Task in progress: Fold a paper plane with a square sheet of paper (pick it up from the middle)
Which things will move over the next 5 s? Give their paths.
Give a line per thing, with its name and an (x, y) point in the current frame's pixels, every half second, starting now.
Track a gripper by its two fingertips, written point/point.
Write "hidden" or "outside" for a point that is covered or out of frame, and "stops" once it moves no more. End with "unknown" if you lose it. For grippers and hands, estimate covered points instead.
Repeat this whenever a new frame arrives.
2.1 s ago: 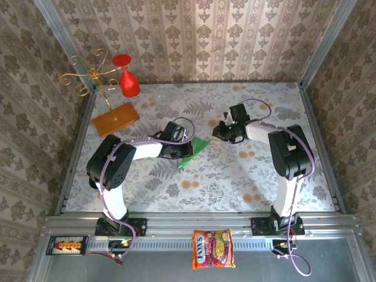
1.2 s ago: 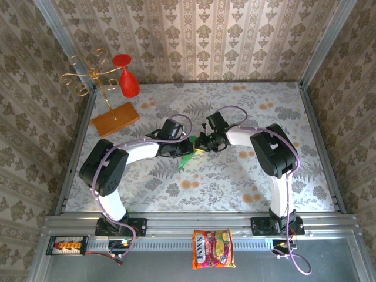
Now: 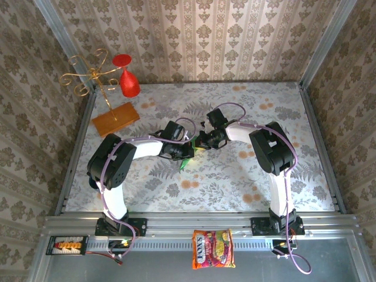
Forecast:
robot's left gripper: (194, 156)/(194, 156) (192, 159)/(192, 159) (189, 163)/(189, 163) (187, 167)/(187, 167) (184, 170)/(184, 170) (184, 160)/(184, 160) (191, 160)/(191, 160) (186, 168)/(186, 168) (176, 180)/(177, 179) (167, 160)/(176, 156) (140, 148)/(156, 142)
robot's right gripper: (197, 147)/(197, 147) (197, 148)/(197, 148) (197, 148)/(197, 148) (197, 148)/(197, 148) (197, 148)/(197, 148) (197, 148)/(197, 148) (197, 148)/(197, 148) (197, 150)/(197, 150) (197, 151)/(197, 151) (194, 143)/(200, 144) (192, 144)/(206, 146)

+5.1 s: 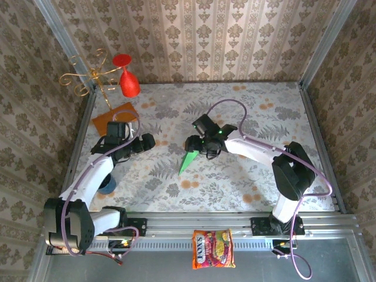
green folded paper: (191, 154) (190, 154) (190, 155) (189, 155) (189, 156) (189, 156) (189, 151) (181, 155) (177, 157) (177, 157) (182, 152)
robot's left gripper: (137, 148)/(153, 142) (134, 149)/(152, 143) (134, 149)/(152, 143) (134, 149)/(152, 144) (134, 149)/(151, 144) (134, 150)/(152, 144) (136, 151)/(154, 146) (139, 150)/(156, 144) (153, 154)/(166, 149) (168, 158)/(172, 156) (171, 153)/(171, 153)
robot's right gripper: (190, 147)/(204, 149) (189, 147)/(201, 151) (192, 150)/(201, 153) (197, 152)/(203, 155) (197, 151)/(201, 153) (197, 153)/(199, 154) (192, 143)/(192, 143) (180, 150)/(181, 150) (186, 156)/(186, 156) (186, 156)/(186, 156) (192, 154)/(193, 154)

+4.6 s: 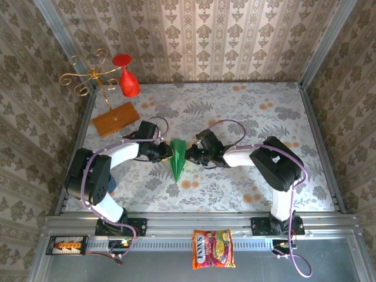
green folded paper: (177, 157) (183, 151) (187, 149) (187, 150) (186, 152) (187, 152) (187, 152) (186, 153) (188, 155) stops
robot's left gripper: (169, 156)/(172, 155) (172, 150)/(172, 150) (174, 148)/(174, 148) (174, 150)/(174, 150) (176, 150)/(176, 150) (176, 150)/(176, 150) (177, 151)/(177, 151) (177, 151)/(177, 151) (180, 153)/(180, 153) stops
robot's right gripper: (186, 156)/(186, 156) (195, 151)/(195, 152) (202, 150)/(202, 150) (203, 153)/(203, 154) (198, 148)/(203, 151) (191, 155)/(196, 157) (189, 156)/(194, 157) (184, 157)/(190, 159) (182, 159)/(190, 160) (183, 162)/(192, 163) (187, 162)/(193, 163)

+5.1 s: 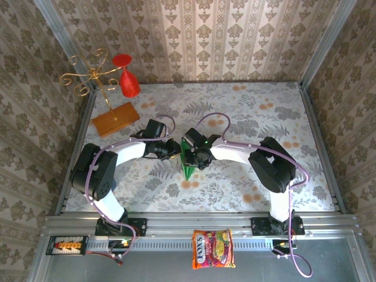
green folded paper: (189, 156) (197, 158) (201, 159) (205, 140) (210, 122) (210, 124) (211, 126) (211, 127) (213, 125) (215, 123) (215, 123)
robot's left gripper: (179, 153)/(181, 152) (168, 150)/(176, 145) (157, 149)/(172, 142) (149, 148)/(165, 140) (145, 148)/(162, 141) (146, 149)/(163, 142) (146, 150)/(163, 143) (146, 150)/(163, 142) (146, 150)/(163, 142) (140, 141)/(157, 134) (123, 134)/(143, 128)
robot's right gripper: (188, 163)/(193, 163) (199, 164)/(202, 164) (202, 164)/(205, 164) (206, 160)/(207, 160) (211, 129)/(212, 129) (213, 132)/(215, 132) (212, 135)/(217, 135) (212, 134)/(219, 134) (213, 133)/(220, 132) (214, 127)/(223, 127) (235, 119)/(252, 121)

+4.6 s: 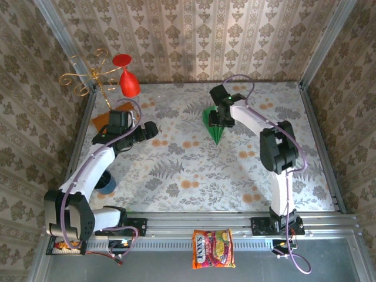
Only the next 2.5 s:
robot's left gripper: (137, 137)/(155, 130) (118, 137)/(138, 131) (102, 144)/(123, 138) (109, 139)/(129, 137) (113, 136)/(133, 135) (114, 132)/(134, 132)
robot's right gripper: (215, 123)/(225, 124) (245, 120)/(266, 124) (274, 131)/(295, 139) (264, 130)/(285, 135) (258, 131)/(279, 134) (258, 128)/(279, 131)

